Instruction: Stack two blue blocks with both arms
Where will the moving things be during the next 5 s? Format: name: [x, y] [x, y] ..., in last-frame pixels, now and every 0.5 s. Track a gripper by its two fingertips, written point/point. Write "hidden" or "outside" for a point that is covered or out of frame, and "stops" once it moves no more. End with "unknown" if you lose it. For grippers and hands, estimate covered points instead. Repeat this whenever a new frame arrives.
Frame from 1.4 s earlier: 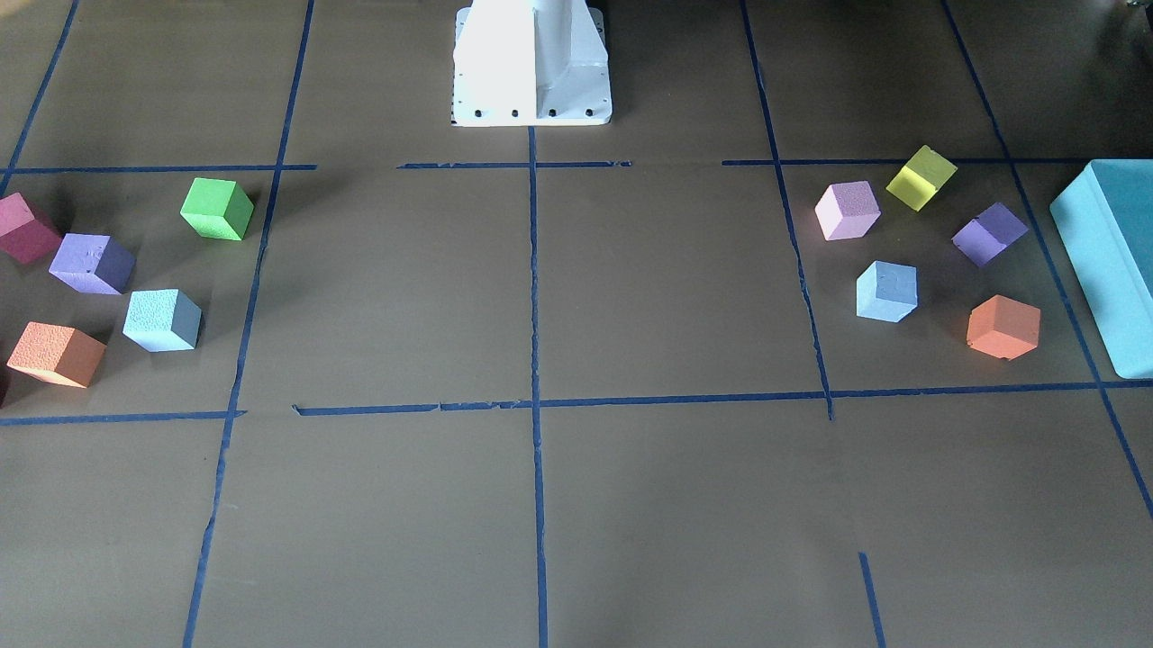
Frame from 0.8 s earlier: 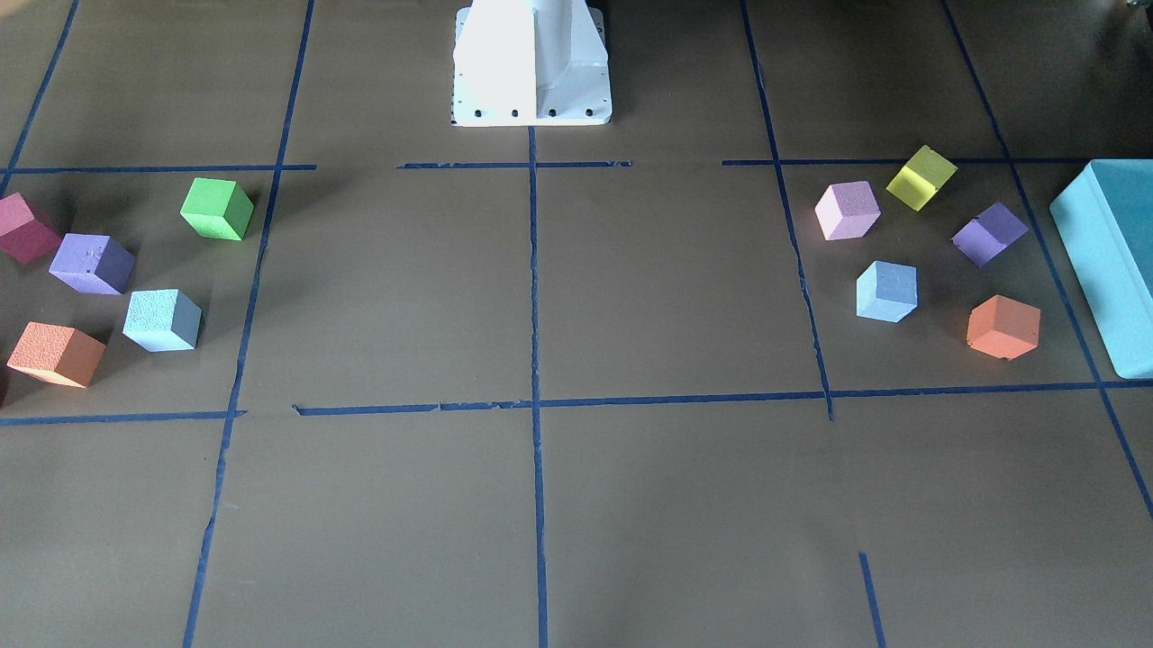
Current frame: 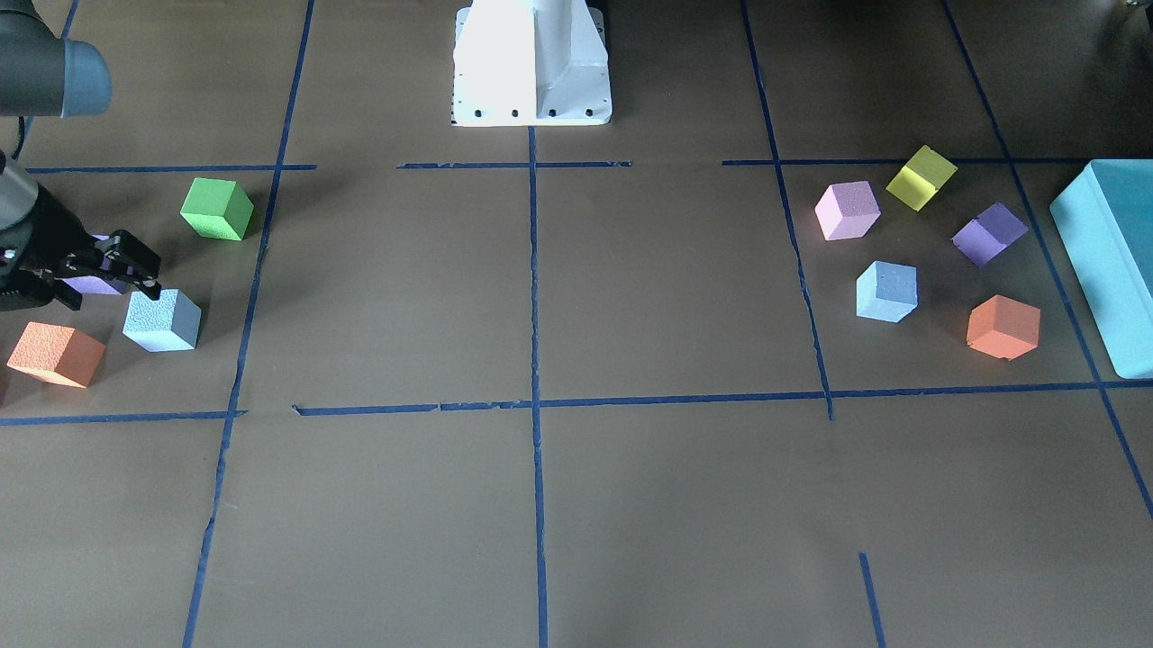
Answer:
light blue block: [162, 320] [165, 322] [168, 324] [171, 326] [326, 325] [488, 319] [520, 317] [550, 315] stops
robot's left gripper: outside outside outside outside outside outside outside outside outside outside [1130, 245]/[1060, 228]
robot's right gripper: [154, 295]/[80, 304] [178, 307]/[108, 316] [189, 312]/[120, 319] [193, 321]/[151, 326] [330, 325]/[290, 331] [509, 318]/[470, 317] [562, 313]/[525, 310] [583, 310]/[520, 307] [508, 321]/[433, 323] [189, 295]/[98, 315] outside

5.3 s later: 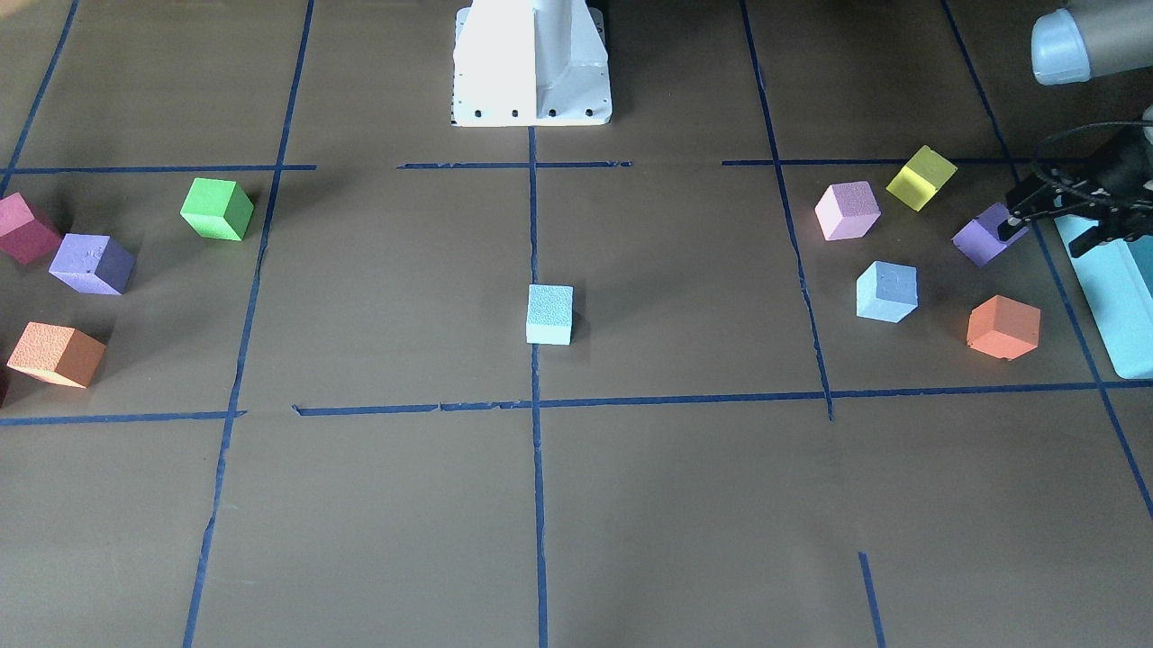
light blue block: [886, 292] [886, 292] [886, 292] [880, 292] [859, 294] [735, 295] [611, 296] [561, 297] stops
robot's left gripper: [1070, 253]/[1003, 236] [976, 282]/[913, 268] [929, 296]/[868, 285] [909, 299]/[851, 287] [877, 302]/[842, 295] [739, 304]/[703, 299] [599, 296]/[561, 294] [576, 296]/[539, 295] [580, 299]/[530, 296] [598, 290]/[530, 285] [781, 282]/[710, 266]

